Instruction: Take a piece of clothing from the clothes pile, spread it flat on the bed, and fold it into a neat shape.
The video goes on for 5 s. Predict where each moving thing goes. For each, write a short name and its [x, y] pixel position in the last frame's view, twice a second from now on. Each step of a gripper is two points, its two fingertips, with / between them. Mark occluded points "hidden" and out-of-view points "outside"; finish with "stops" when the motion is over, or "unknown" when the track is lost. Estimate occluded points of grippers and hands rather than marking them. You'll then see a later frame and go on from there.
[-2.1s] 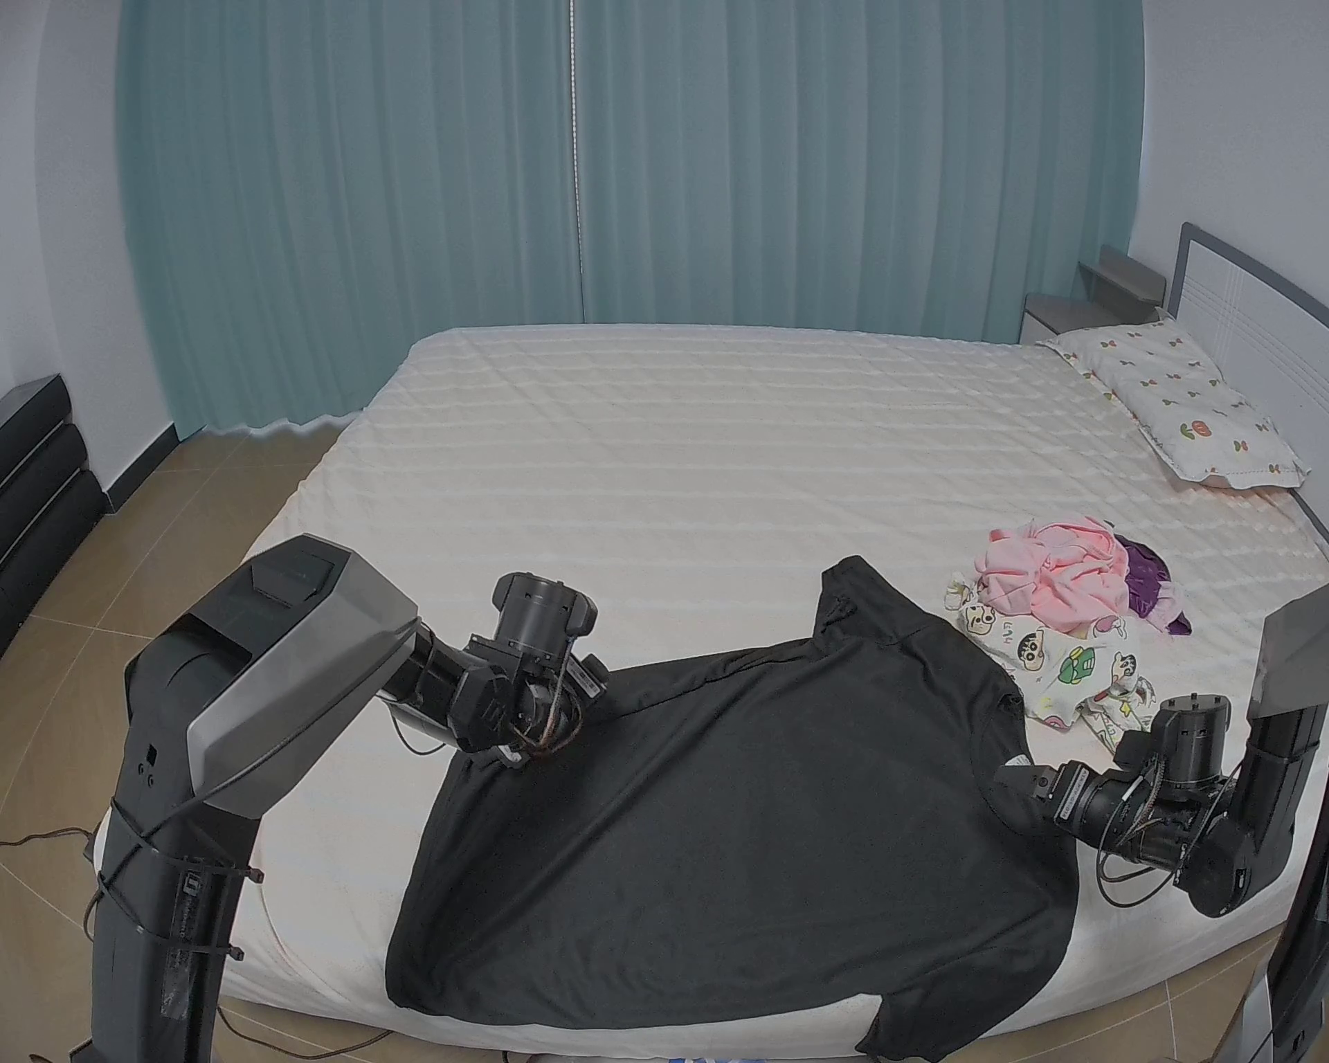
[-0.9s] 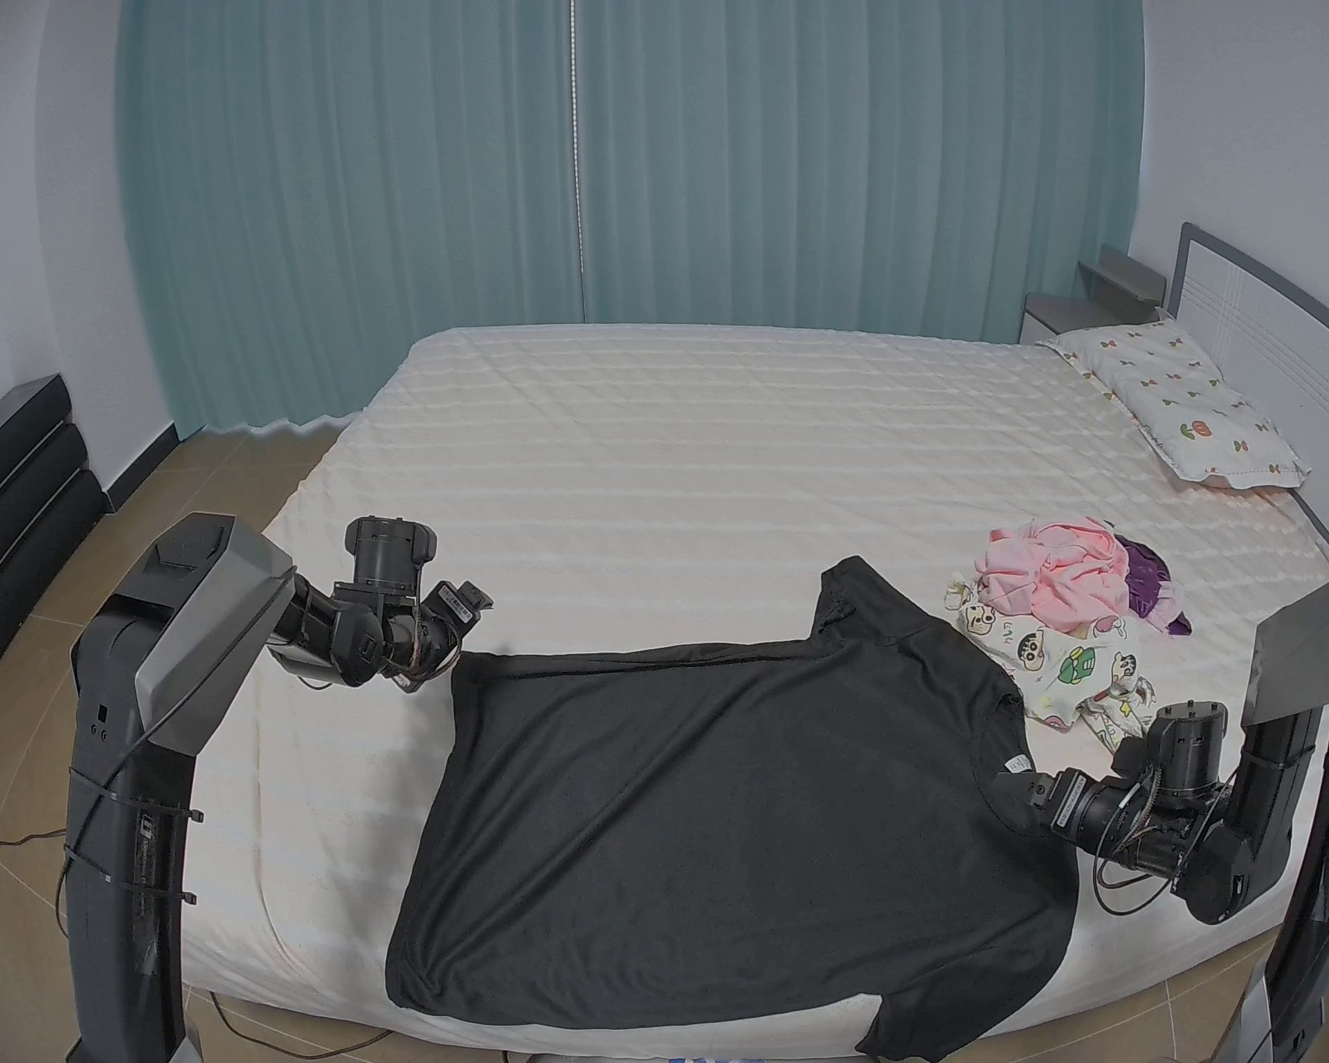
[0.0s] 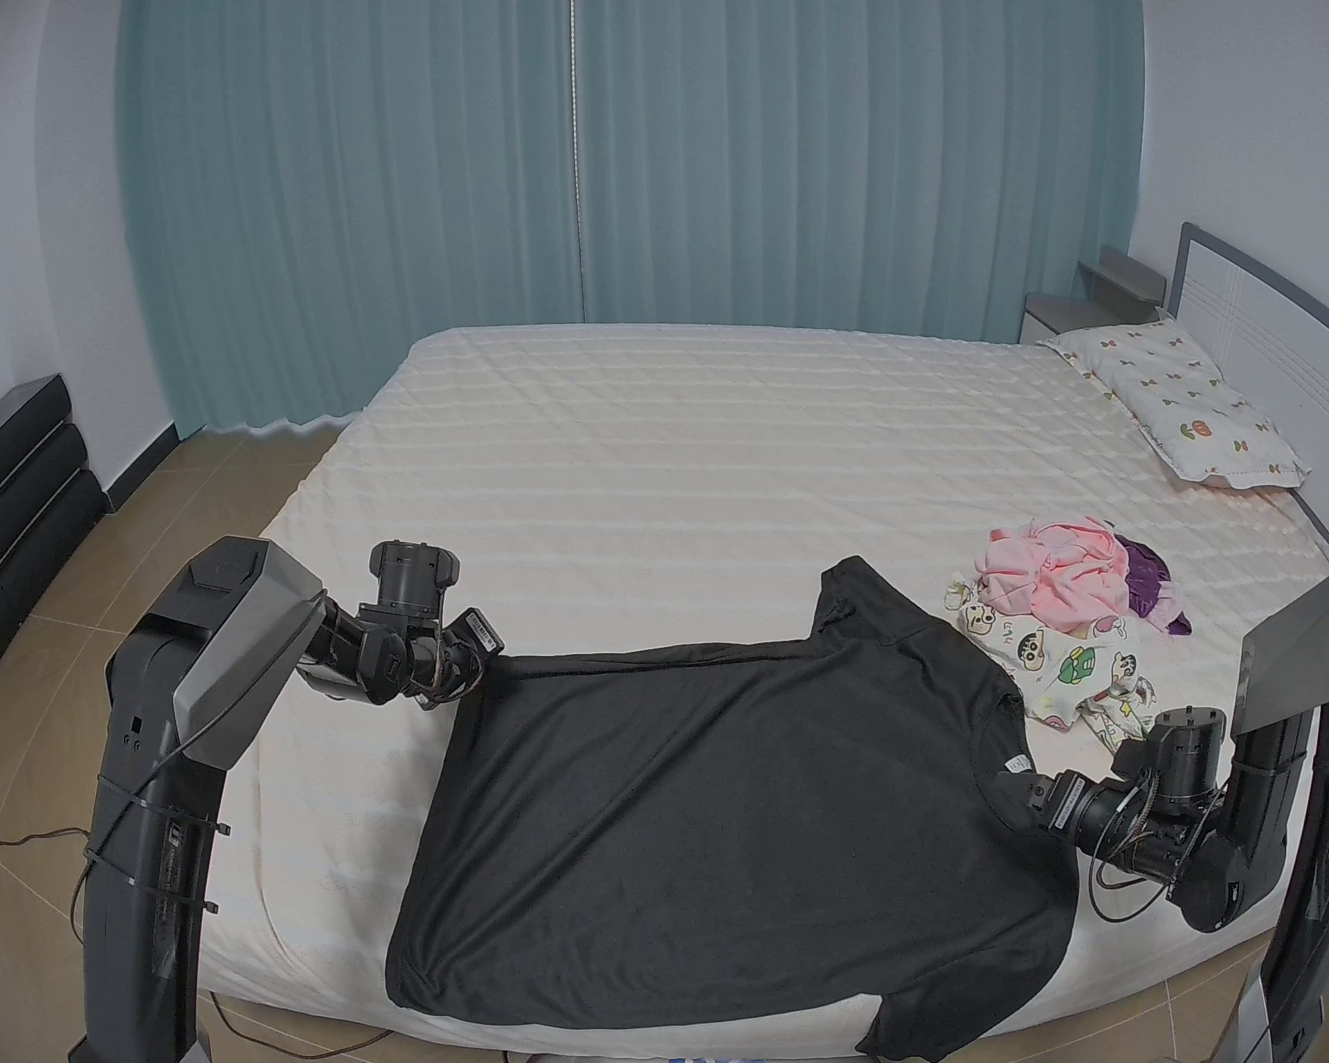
black T-shirt: [756, 830] [748, 818] [748, 819] [748, 820] [743, 799] [739, 762] stops
robot's left gripper: [477, 660]/[486, 652] [452, 622]/[455, 618] [436, 639]/[465, 607] [407, 675]/[451, 609] [394, 781]/[447, 714] [395, 860]/[467, 816] [410, 895]/[489, 858] [425, 893]/[431, 891] [436, 895]/[441, 893] [431, 892]/[436, 889] [431, 880]/[435, 877]
robot's right gripper: [1002, 775]/[1059, 806] [999, 777]/[1057, 809] [999, 774]/[1056, 806] [997, 784]/[1054, 814] [983, 794]/[1044, 822] [984, 792]/[1045, 821] [986, 793]/[1046, 824] [989, 796]/[1049, 827] [1013, 808]/[1072, 835] [997, 812]/[1045, 834] [1013, 765]/[1016, 767]

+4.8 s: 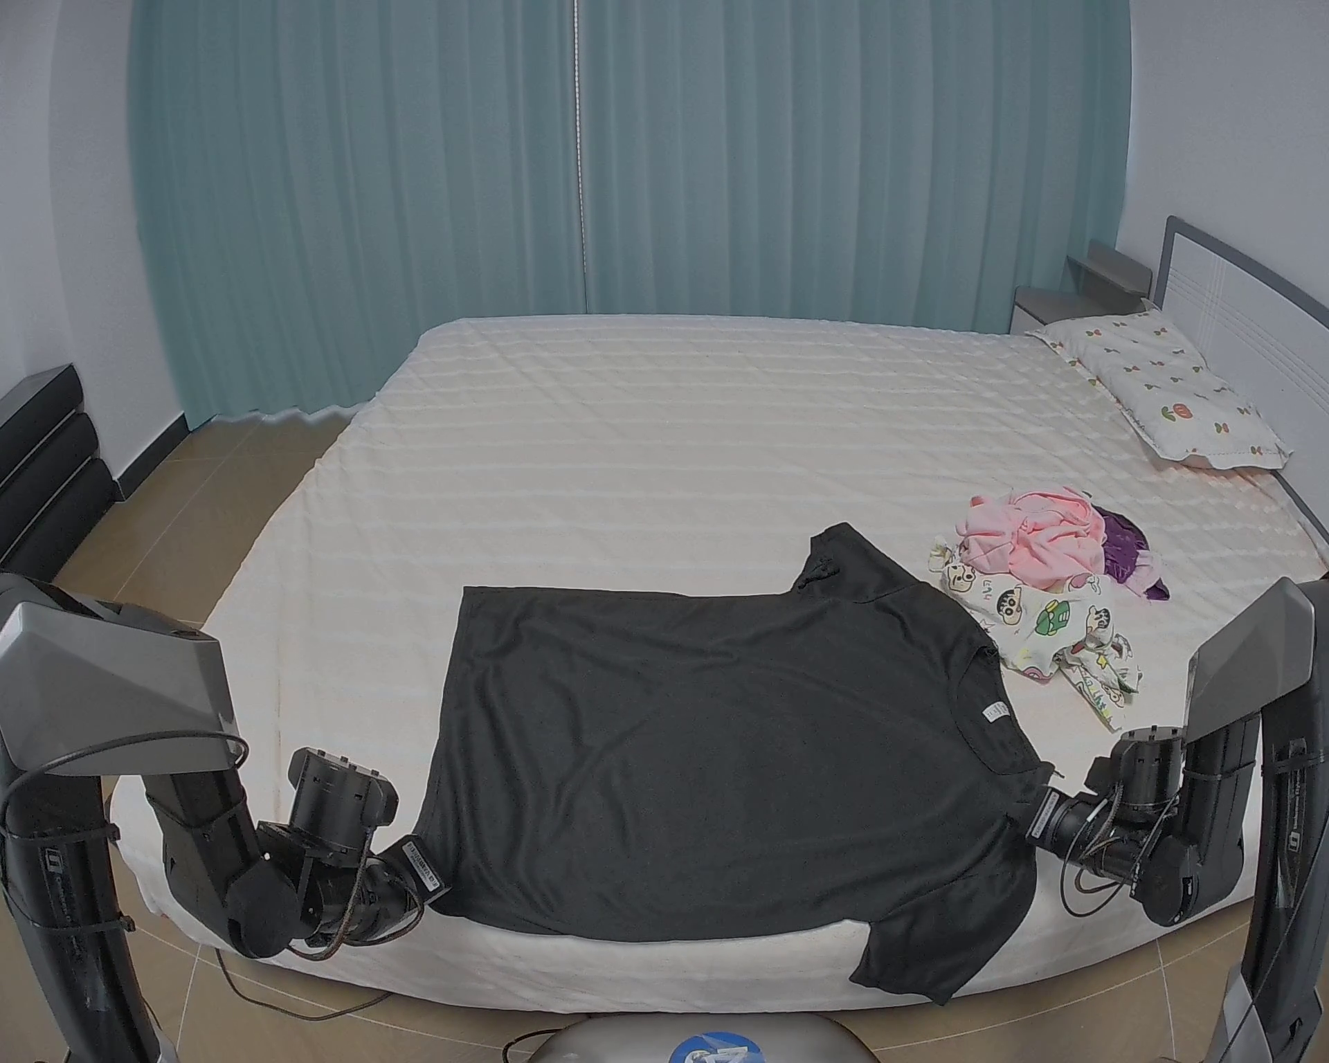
robot's left gripper: [430, 886]/[435, 883] [431, 866]/[435, 862] [430, 860]/[435, 857] [430, 862]/[434, 858] [430, 863]/[434, 859] [430, 863]/[434, 859] [429, 857]/[433, 853] [419, 838]/[423, 834] [397, 842]/[401, 838] [386, 874]/[391, 872] [376, 888]/[382, 886]
robot's right gripper: [1014, 798]/[1018, 800] [999, 728]/[1002, 729] [950, 685]/[999, 712] [985, 729]/[1036, 762] [961, 748]/[1010, 770] [987, 765]/[995, 767] [1012, 782]/[1015, 783] [1040, 821]/[1042, 822] [1048, 854]/[1051, 855] [1049, 896]/[1052, 896] [1054, 873]/[1057, 872]

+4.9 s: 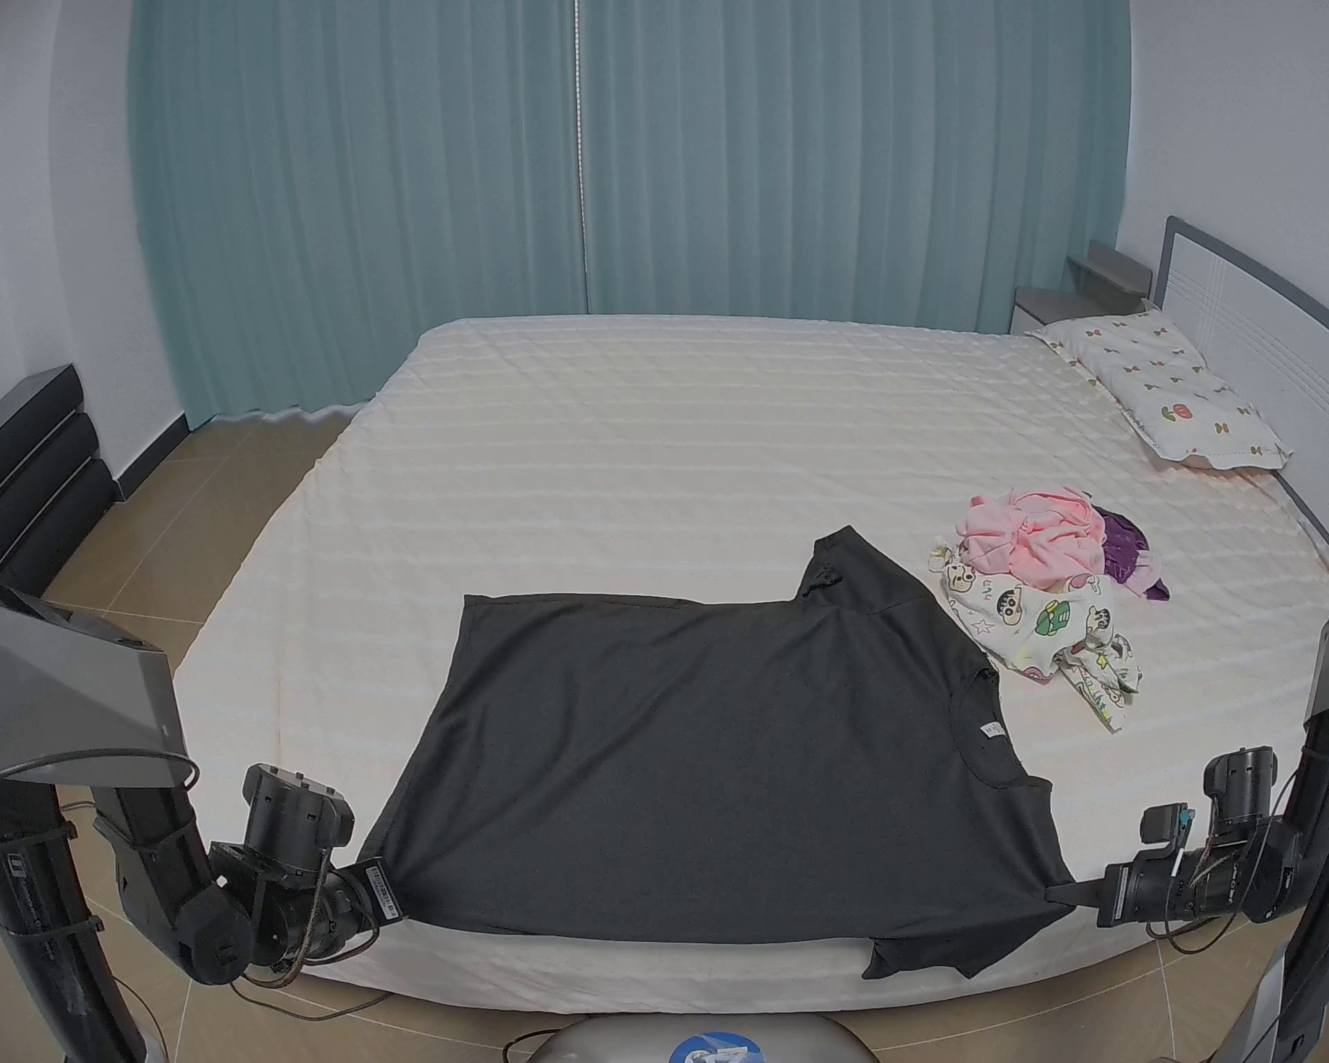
black T-shirt: [741, 774] [741, 752] [737, 741] [736, 732] [734, 727] [732, 722] [730, 716] stops
robot's left gripper: [374, 892]/[380, 890] [379, 842]/[385, 840] [385, 827]/[391, 824] [383, 788]/[388, 784] [406, 769]/[411, 765] [414, 741]/[419, 738] [417, 733]/[421, 728] [423, 711]/[427, 707] [432, 701]/[435, 697] [437, 702]/[441, 697] [415, 733]/[460, 677]
robot's right gripper: [1053, 885]/[1056, 885] [1056, 824]/[1059, 824] [1040, 778]/[1043, 779] [1033, 761]/[1035, 761] [1015, 764]/[1018, 764] [997, 741]/[999, 742] [996, 711]/[998, 712] [994, 695]/[997, 696] [985, 681]/[987, 682] [965, 676]/[967, 677] [946, 662]/[987, 690]

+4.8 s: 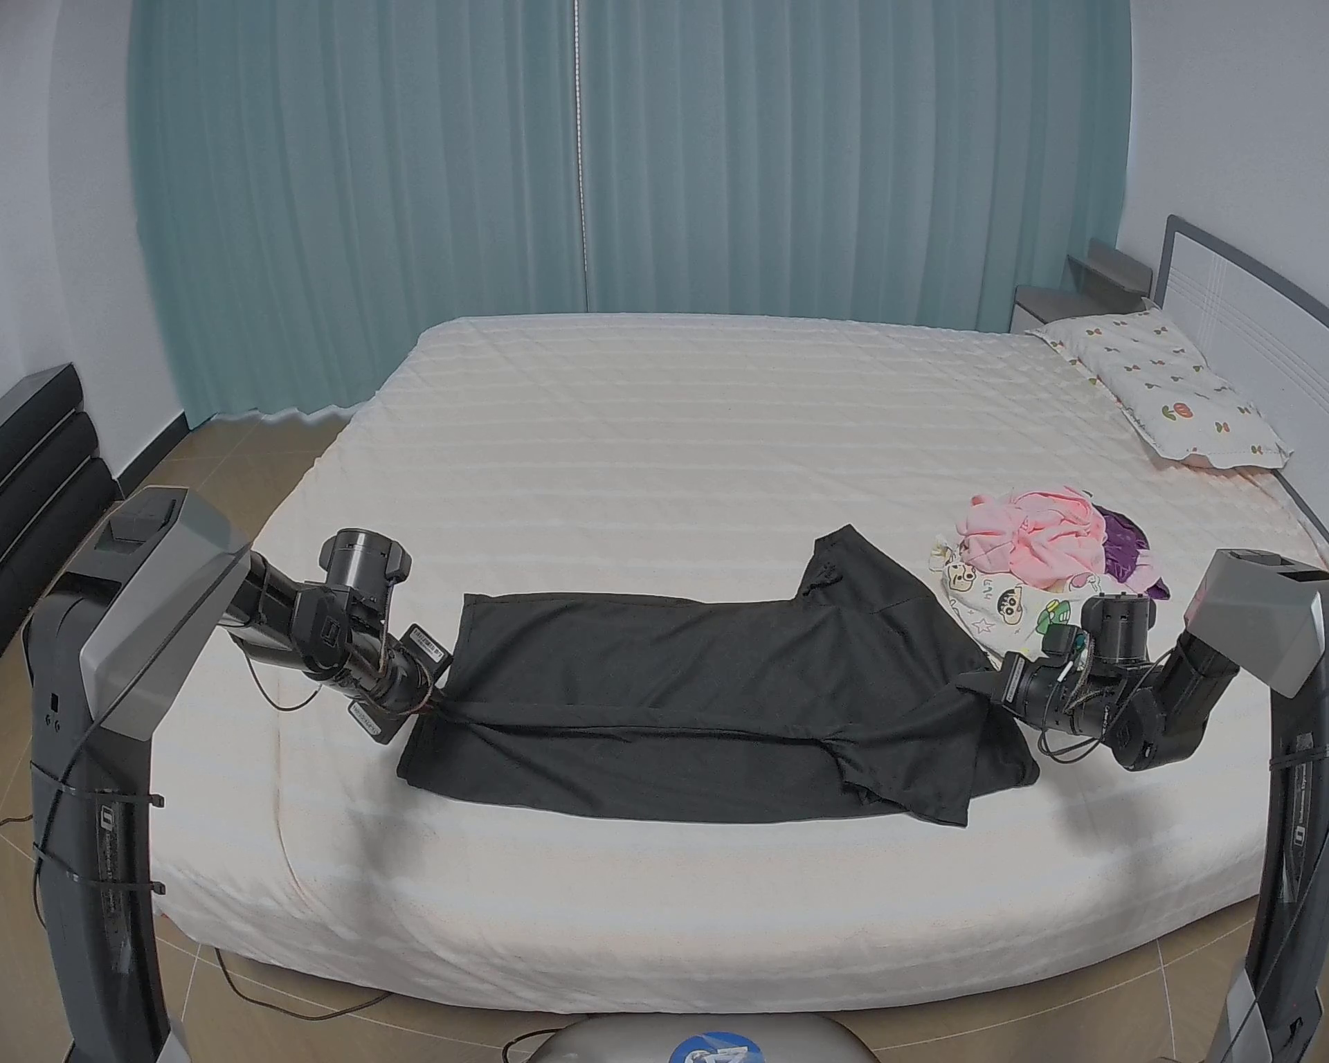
robot's left gripper: [434, 708]/[443, 698] [395, 729]/[447, 662] [376, 744]/[427, 673] [431, 743]/[490, 676] [449, 718]/[506, 654] [439, 705]/[490, 638] [398, 754]/[458, 694] [394, 754]/[453, 695] [395, 772]/[460, 728] [422, 768]/[426, 766] [410, 771]/[414, 768]
robot's right gripper: [962, 673]/[974, 681] [966, 633]/[1007, 674] [995, 657]/[1033, 702] [1002, 674]/[1044, 721] [989, 677]/[1031, 723] [986, 680]/[1029, 726] [987, 684]/[1029, 729] [987, 686]/[1030, 732] [987, 691]/[1030, 737] [988, 723]/[1032, 768] [973, 745]/[1020, 794]

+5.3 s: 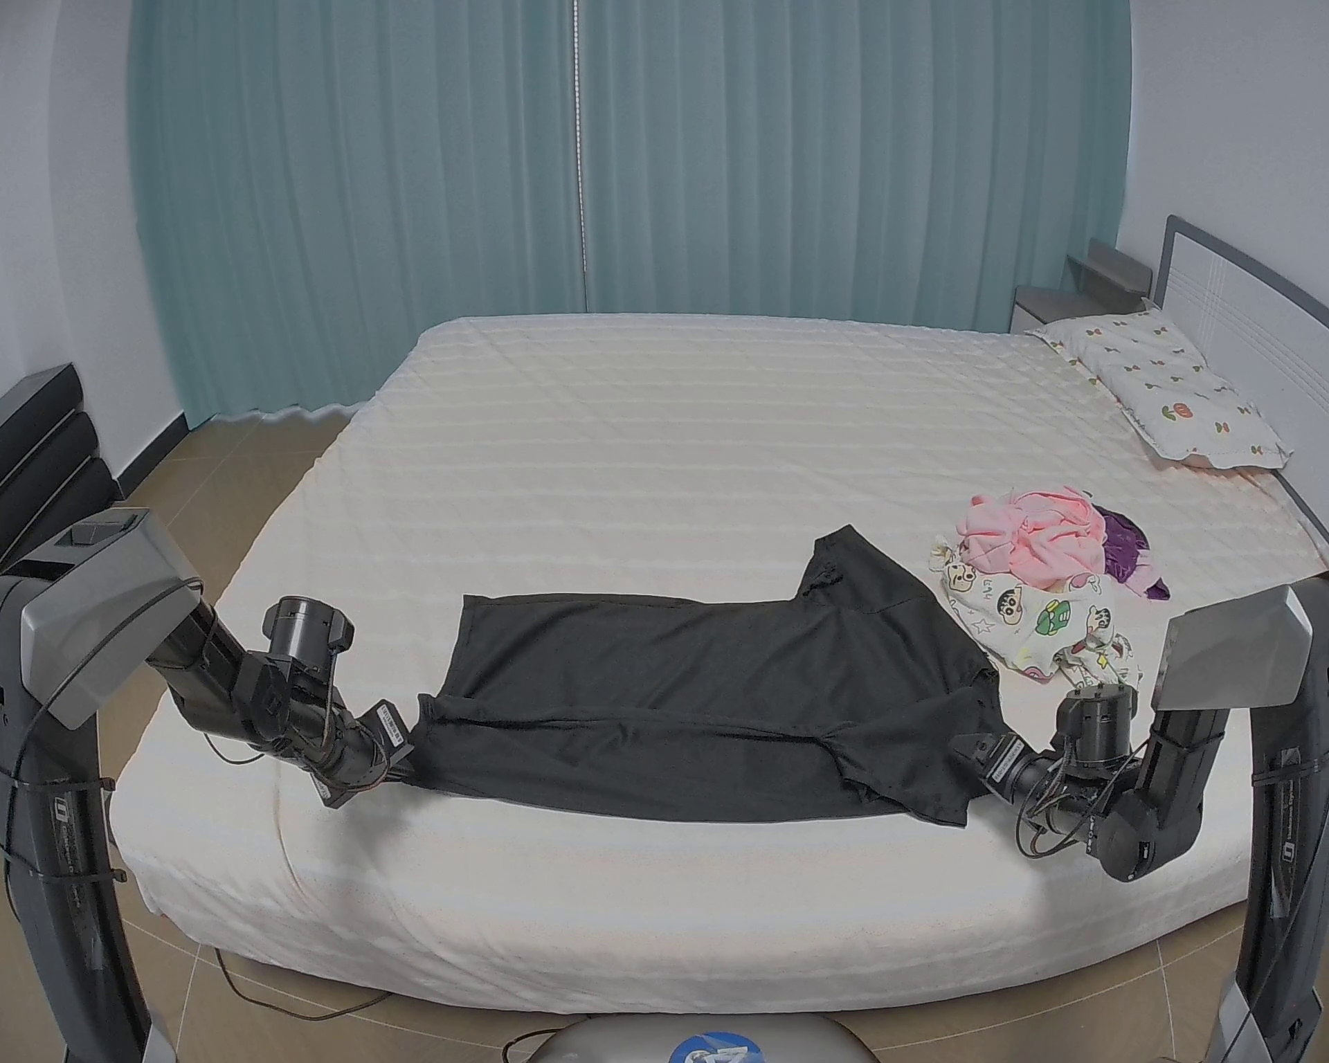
black T-shirt: [725, 704] [725, 704] [725, 706] [723, 725] [721, 754] [722, 771] stops
robot's left gripper: [406, 773]/[410, 770] [405, 771]/[408, 768] [389, 776]/[393, 773] [374, 799]/[378, 796] [362, 838]/[366, 836] [341, 869]/[391, 846] [319, 823]/[396, 778] [364, 794]/[436, 739] [418, 808]/[487, 745] [436, 804]/[506, 742] [452, 826]/[528, 768]
robot's right gripper: [951, 741]/[1002, 788] [961, 755]/[965, 758] [978, 754]/[982, 757] [998, 763]/[1001, 767] [1006, 800]/[1010, 803] [972, 820]/[1013, 844] [984, 766]/[1046, 809] [1016, 745]/[1075, 789] [1016, 750]/[1074, 794] [1006, 758]/[1063, 802] [1004, 761]/[1062, 804]

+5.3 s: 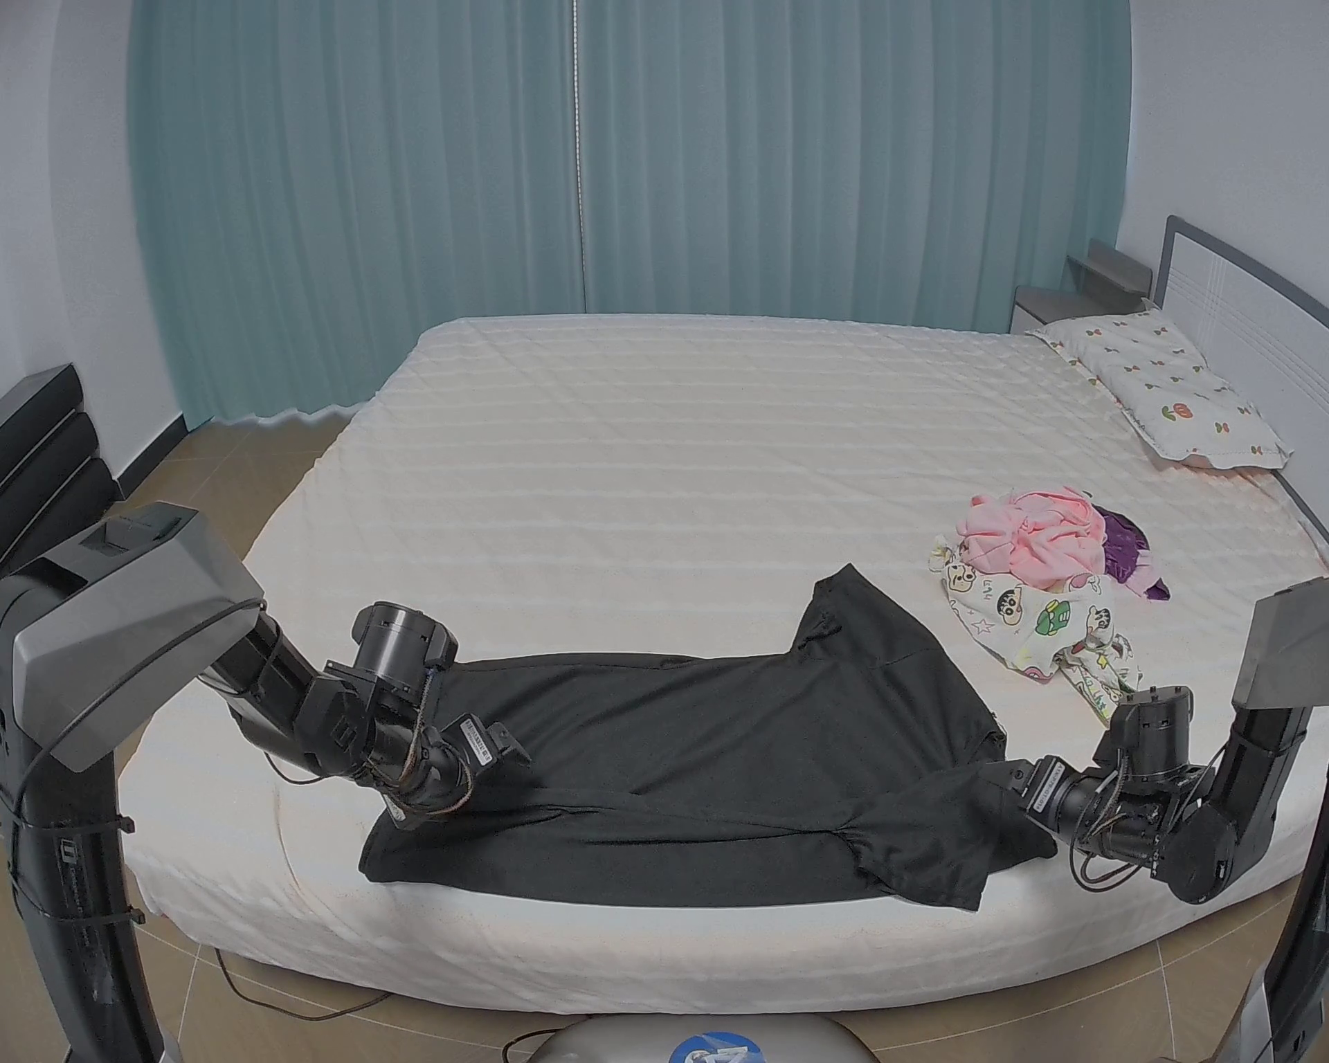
robot's left gripper: [444, 812]/[520, 759] [411, 775]/[476, 715] [403, 748]/[456, 680] [403, 758]/[455, 689] [403, 758]/[455, 689] [403, 758]/[455, 689] [403, 759]/[454, 689] [403, 757]/[452, 685] [388, 757]/[434, 681] stops
robot's right gripper: [982, 768]/[1043, 810] [927, 770]/[989, 811] [933, 767]/[995, 802] [941, 755]/[997, 784] [956, 769]/[966, 773] [968, 749]/[971, 750] [955, 732]/[958, 733] [946, 729]/[999, 756] [997, 718]/[1050, 759] [1005, 723]/[1061, 763] [1001, 736]/[1059, 774]

